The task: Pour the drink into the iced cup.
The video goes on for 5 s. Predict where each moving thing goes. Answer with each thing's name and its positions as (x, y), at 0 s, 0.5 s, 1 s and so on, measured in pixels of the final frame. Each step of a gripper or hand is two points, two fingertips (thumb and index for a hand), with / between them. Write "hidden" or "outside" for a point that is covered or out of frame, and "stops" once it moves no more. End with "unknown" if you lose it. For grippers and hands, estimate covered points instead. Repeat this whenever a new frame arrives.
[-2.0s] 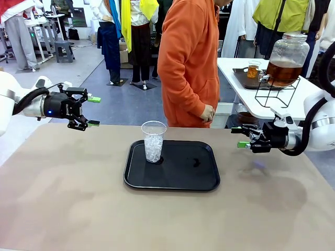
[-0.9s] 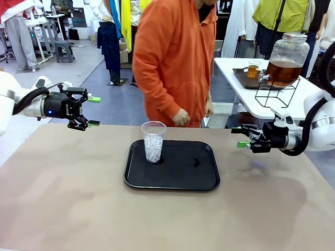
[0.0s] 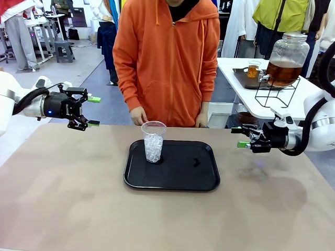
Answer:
hand on the left: (147, 121)/(143, 124) (142, 96)/(142, 105) (155, 110)/(154, 125) (155, 111)/(155, 125) (151, 111)/(152, 125) stops
hand on the right: (197, 125)/(200, 128) (207, 125)/(210, 128) (211, 125)/(214, 128) (211, 126)/(215, 129) (206, 126)/(208, 129) (201, 127)/(204, 130) stops
robot's left gripper: (101, 102)/(100, 123) (101, 102)/(100, 123) (101, 102)/(100, 123) (101, 102)/(100, 123) (100, 102)/(100, 118) (99, 112)/(101, 120) (100, 113)/(103, 119) (108, 135)/(113, 126) (112, 139)/(115, 127) (111, 140)/(115, 128) (120, 144)/(123, 129)

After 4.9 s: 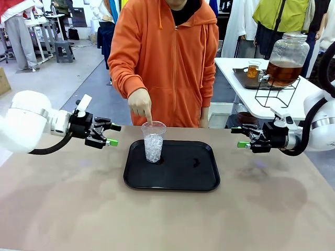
clear plastic cup with ice: (153, 142) (153, 142) (153, 142) (153, 142) (153, 142) (153, 142) (153, 142) (153, 142) (154, 142) (155, 141) (156, 132)
hand on the left: (149, 111)/(152, 125) (147, 111)/(150, 126) (147, 111)/(150, 126) (144, 114)/(145, 126) (139, 117)/(138, 125) (135, 120)/(132, 126) (132, 124)/(129, 129) stops
robot's left gripper: (118, 143)/(121, 129) (126, 143)/(127, 129) (135, 145)/(136, 132) (141, 145)/(142, 132) (146, 146)/(148, 133) (147, 148)/(150, 135) (148, 149)/(152, 136) (153, 150)/(157, 137) (156, 151)/(159, 139) (159, 149)/(161, 141) (160, 140)/(163, 131)

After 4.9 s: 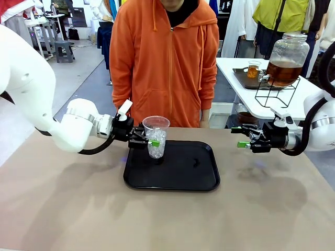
clear plastic cup with ice: (156, 136) (157, 113) (159, 101) stops
hand on the left: (131, 124)/(128, 129) (133, 125)/(130, 130) (140, 124)/(137, 130) (145, 124)/(141, 129) (155, 111)/(147, 112) (175, 80)/(155, 71) (175, 87)/(154, 81) (173, 91)/(154, 87) stops
hand on the right: (200, 127)/(204, 130) (202, 127)/(205, 130) (206, 126)/(209, 129) (208, 126)/(211, 129) (210, 126)/(213, 129) (211, 127)/(214, 130) stops
robot's left gripper: (160, 144)/(163, 135) (162, 119)/(163, 112) (164, 108)/(164, 101) (164, 110)/(164, 103) (164, 110)/(164, 103) (164, 110)/(164, 103) (164, 110)/(164, 103) (164, 110)/(164, 103) (164, 110)/(164, 103) (164, 110)/(164, 102) (156, 112)/(156, 102)

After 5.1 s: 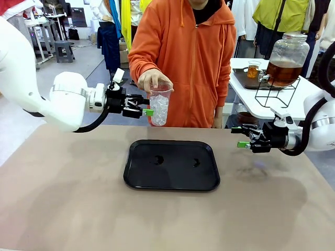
clear plastic cup with ice: (159, 104) (157, 105) (158, 104) (162, 102) (186, 97) (226, 91) (242, 88) (250, 88) (253, 90) stops
hand on the left: (173, 89)/(156, 87) (172, 92)/(155, 88) (172, 91)/(155, 88) (175, 87)/(160, 85) (198, 79)/(189, 82) (241, 73)/(236, 79) (256, 71)/(255, 76) (264, 70)/(268, 67) (264, 72)/(268, 70) (267, 75)/(272, 72) (267, 75)/(272, 72)
hand on the right: (213, 127)/(216, 130) (212, 127)/(215, 130) (212, 126)/(215, 130) (211, 126)/(214, 129) (211, 113)/(218, 113) (220, 87)/(231, 83) (238, 85)/(248, 80) (249, 85)/(255, 79) (251, 86)/(258, 81) stops
robot's left gripper: (153, 113)/(153, 103) (128, 124)/(130, 112) (109, 138)/(111, 125) (108, 140)/(110, 127) stops

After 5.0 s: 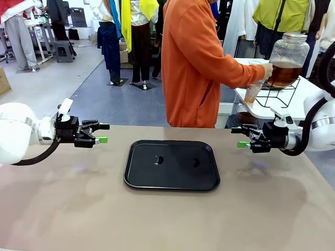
clear plastic cup with ice: (253, 90) (253, 90) (253, 90) (253, 90) (253, 90) (253, 90) (253, 90) (253, 90) (251, 90) (252, 82) (253, 73)
hand on the left: (267, 75)/(272, 72) (267, 76)/(272, 73) (267, 76)/(271, 73) (267, 76)/(271, 73) (267, 76)/(271, 73) (267, 76)/(271, 73) (266, 75)/(270, 72) (261, 74)/(266, 73) (260, 73)/(264, 73) (250, 84)/(253, 86) (237, 98)/(239, 103)

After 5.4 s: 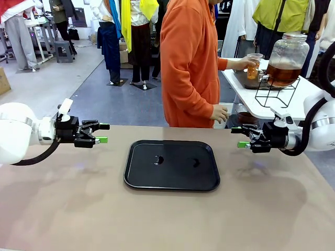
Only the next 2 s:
clear plastic cup with ice: (253, 66) (258, 72) (260, 74) stops
hand on the left: (227, 109)/(228, 116) (221, 114)/(221, 120) (218, 118)/(218, 124) (217, 121)/(217, 125) (216, 123)/(217, 127)

